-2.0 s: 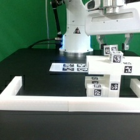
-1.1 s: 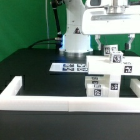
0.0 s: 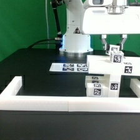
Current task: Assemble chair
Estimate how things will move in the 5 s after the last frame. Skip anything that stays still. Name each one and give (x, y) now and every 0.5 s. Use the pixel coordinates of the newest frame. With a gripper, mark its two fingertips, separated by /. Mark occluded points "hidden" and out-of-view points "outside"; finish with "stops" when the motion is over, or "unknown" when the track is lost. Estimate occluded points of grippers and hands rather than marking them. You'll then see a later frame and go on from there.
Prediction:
white chair assembly: (114, 72) (113, 72) (113, 72) (112, 72) (112, 72) (112, 72) (112, 72) (112, 72) (112, 72) (111, 72) (111, 72)
gripper: (108, 50)/(117, 50) (107, 50)/(117, 50) (108, 50)/(116, 50) (108, 50)/(117, 50) (106, 50)/(125, 49) (104, 50)/(126, 49) (103, 50)/(123, 49) (104, 50)/(121, 50) (108, 50)/(117, 50) stops

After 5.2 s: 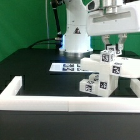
white cube nut with tags: (114, 51) (115, 51) (116, 51) (117, 51) (118, 51) stops
gripper: (110, 50)/(118, 50) (110, 50)/(120, 50) (110, 49)/(131, 48) (109, 50)/(130, 49) (110, 50)/(126, 49) (114, 49)/(123, 49) (114, 50)/(123, 49) (114, 50)/(123, 49) (111, 50)/(126, 49) (109, 50)/(131, 50) (110, 50)/(128, 50)

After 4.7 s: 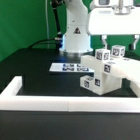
gripper: (109, 50)/(129, 50) (110, 50)/(127, 50) (113, 50)/(122, 50) (113, 50)/(122, 50) (113, 50)/(123, 50) (113, 50)/(123, 50) (106, 49)/(128, 48) (106, 49)/(128, 47) (107, 48)/(128, 47) (108, 47)/(129, 46) (107, 48)/(126, 46)

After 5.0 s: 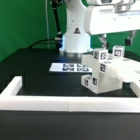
gripper: (107, 48)/(126, 46) (109, 48)/(123, 45) (112, 49)/(123, 45) (112, 51)/(123, 47) (115, 51)/(119, 49) (114, 50)/(120, 49) (113, 50)/(122, 50) (113, 50)/(122, 50) (113, 49)/(122, 51) (114, 49)/(122, 51) (117, 49)/(122, 51)

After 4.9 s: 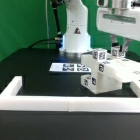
white chair assembly: (109, 71) (110, 71) (110, 71) (110, 71) (110, 71) (110, 71) (110, 71) (111, 70) (113, 69) (115, 68) (113, 67)
white cube nut with tags: (118, 52) (119, 53) (119, 53) (119, 53) (119, 53) (119, 53) (121, 52) (120, 52) (122, 52) (125, 52) (128, 52)
gripper: (116, 49)/(122, 51) (115, 48)/(125, 52) (112, 48)/(131, 52) (111, 49)/(133, 51) (110, 50)/(132, 50) (112, 50)/(129, 50) (116, 50)/(125, 50) (116, 49)/(126, 50) (119, 49)/(127, 51) (124, 49)/(131, 51) (127, 49)/(132, 51)

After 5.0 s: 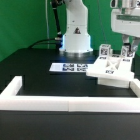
white chair assembly: (113, 67) (111, 72) (114, 74) (114, 75) (114, 75) (114, 75) (108, 73) (107, 72) (108, 70) (110, 67) (112, 66)
white cube nut with tags: (128, 52) (127, 55) (128, 58) (129, 59) (129, 59) (129, 59) (122, 59) (121, 57) (122, 55) (126, 53) (128, 52)
gripper: (127, 49)/(132, 51) (125, 48)/(138, 52) (120, 49)/outside (121, 46)/outside (113, 45)/(134, 46) (111, 46)/(132, 47) (107, 48)/(127, 49) (110, 49)/(130, 50) (113, 49)/(133, 51) (117, 52)/(137, 54) (119, 54)/(139, 56)

